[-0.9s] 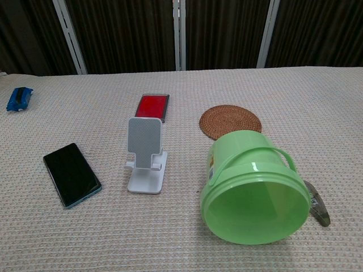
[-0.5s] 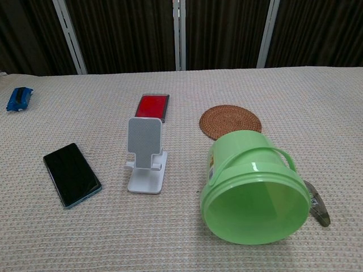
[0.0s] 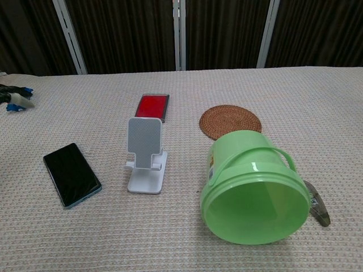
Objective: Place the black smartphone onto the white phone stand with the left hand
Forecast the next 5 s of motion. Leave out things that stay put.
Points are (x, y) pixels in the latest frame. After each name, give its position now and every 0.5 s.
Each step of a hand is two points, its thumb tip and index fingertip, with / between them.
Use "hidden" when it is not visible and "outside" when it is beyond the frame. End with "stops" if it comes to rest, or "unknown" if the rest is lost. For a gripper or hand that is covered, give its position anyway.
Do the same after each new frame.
black smartphone: (72, 175) (73, 175) (73, 170) (67, 154) (79, 112) (116, 93) (131, 104) (141, 115) (147, 121) stops
left robot hand: (0, 146)/(34, 106) (45, 189)/(87, 156) (61, 190)/(102, 162) (60, 179)/(96, 151) (69, 135)/(107, 113) (100, 119)/(148, 114) (111, 132)/(159, 137) (121, 141)/(168, 147) (126, 145)/(172, 154) (122, 145)/(190, 151) (78, 87)/(144, 46)

